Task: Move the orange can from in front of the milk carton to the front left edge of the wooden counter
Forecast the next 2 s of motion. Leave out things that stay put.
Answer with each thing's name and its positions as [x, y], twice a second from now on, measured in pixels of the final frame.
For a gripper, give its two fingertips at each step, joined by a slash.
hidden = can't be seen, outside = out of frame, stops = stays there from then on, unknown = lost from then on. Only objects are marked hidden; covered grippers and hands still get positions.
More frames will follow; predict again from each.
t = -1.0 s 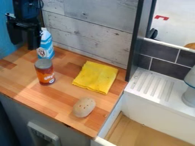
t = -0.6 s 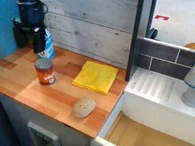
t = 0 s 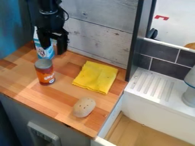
orange can: [45, 72] [45, 73] [42, 79] [27, 86] [27, 86]
black robot gripper: [46, 48]/[61, 54] [44, 58]/[60, 63] [37, 73]/[53, 79] [18, 69]/[35, 75] [25, 45]/[42, 49]

